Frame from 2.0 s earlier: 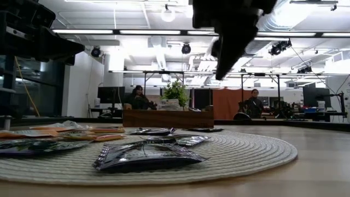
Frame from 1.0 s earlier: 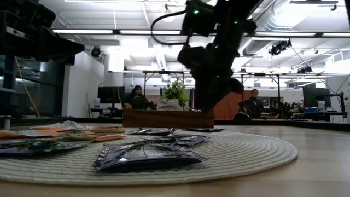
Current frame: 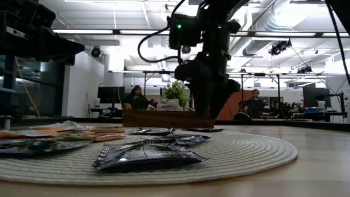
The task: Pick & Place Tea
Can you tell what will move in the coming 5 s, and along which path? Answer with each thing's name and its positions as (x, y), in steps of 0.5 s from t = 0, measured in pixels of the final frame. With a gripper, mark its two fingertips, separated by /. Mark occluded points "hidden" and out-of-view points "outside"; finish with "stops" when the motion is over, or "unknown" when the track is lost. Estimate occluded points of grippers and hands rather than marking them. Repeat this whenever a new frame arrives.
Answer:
dark foil tea packet: (205, 130) (205, 130) (205, 129) (200, 126) (185, 110) (159, 92) (143, 93) (139, 100) (140, 104) (139, 106) (140, 111)
robot's right gripper: (199, 121)/(211, 121) (201, 129)/(213, 128) (203, 134)/(213, 133) (205, 134)/(208, 134) (192, 118)/(193, 119) (155, 87)/(156, 87) (140, 98)/(141, 98) (141, 102)/(142, 103) (139, 106)/(141, 107) (136, 104)/(145, 108) (133, 102)/(145, 108)

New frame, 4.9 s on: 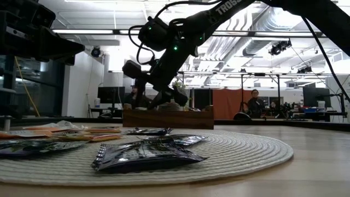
dark foil tea packet: (149, 131) (149, 131) (149, 131) (149, 131) (149, 131) (149, 131) (149, 131) (148, 131) (148, 131) (148, 129) (146, 123)
robot's right gripper: (134, 103)/(146, 109) (129, 85)/(140, 91) (140, 86)/(149, 93) (165, 97)/(169, 100) (155, 111)/(161, 112) (151, 118)/(159, 119) (153, 127)/(161, 123) (153, 136)/(159, 131) (153, 137)/(159, 133) (155, 135)/(159, 134) (155, 124)/(155, 124)

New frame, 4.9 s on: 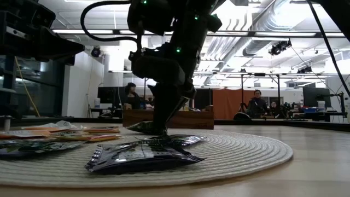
dark foil tea packet: (148, 128) (138, 100) (135, 92) (136, 100) (137, 104) (138, 106) (138, 107) stops
robot's right gripper: (155, 130)/(156, 130) (142, 96)/(142, 96) (141, 91)/(141, 91) (138, 100)/(138, 100) (140, 105)/(140, 105) (139, 105)/(141, 106) (136, 104)/(142, 107) (130, 98)/(141, 104) (133, 90)/(144, 96) (142, 78)/(152, 84) (183, 72)/(171, 78)

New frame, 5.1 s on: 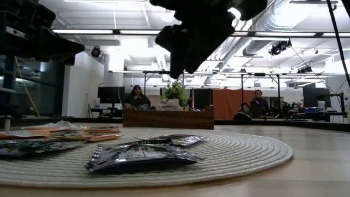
purple foil tea packet: (173, 140) (173, 140) (173, 140) (173, 139) (172, 138) (168, 138) (161, 131) (152, 113) (144, 95) (141, 93) (140, 93)
purple foil tea packet: (143, 157) (143, 157) (143, 157) (143, 157) (143, 157) (123, 158) (115, 157) (130, 154) (146, 151) (149, 150) (149, 150)
round woven placemat: (125, 154) (125, 154) (125, 154) (125, 154) (125, 154) (122, 155) (119, 154) (117, 152) (115, 150) stops
robot's right gripper: (187, 72)/(172, 77) (203, 103)/(177, 103) (189, 116)/(159, 111) (185, 139)/(155, 133) (183, 145)/(155, 138) (177, 162)/(161, 158) (172, 162)/(171, 162) (164, 129)/(164, 129) (134, 89)/(134, 89) (125, 80)/(125, 80) (133, 79)/(133, 79)

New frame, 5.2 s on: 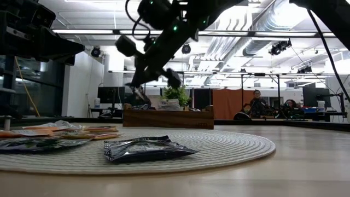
purple foil tea packet: (139, 94) (144, 100) (144, 103) (143, 104) (142, 105) (141, 105) (142, 106) stops
robot's right gripper: (131, 86)/(131, 86) (139, 92)/(139, 92) (140, 97)/(140, 97) (135, 101)/(135, 101) (136, 99)/(136, 99) (136, 98)/(136, 98) (136, 99)/(136, 99) (131, 95)/(140, 100) (133, 83)/(138, 86) (139, 96)/(139, 96) (142, 102)/(142, 102)

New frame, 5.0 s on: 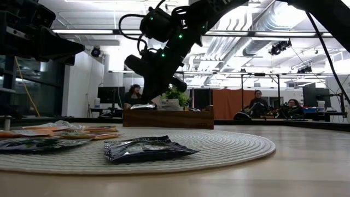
robot's right gripper: (142, 102)/(142, 102) (141, 107)/(141, 107) (134, 102)/(134, 102) (140, 82)/(140, 82) (219, 85)/(219, 85) (238, 60)/(238, 60) (113, 79)/(113, 79) (98, 96)/(130, 114) (122, 111)/(163, 127) (117, 122)/(162, 139) (118, 151)/(166, 163)

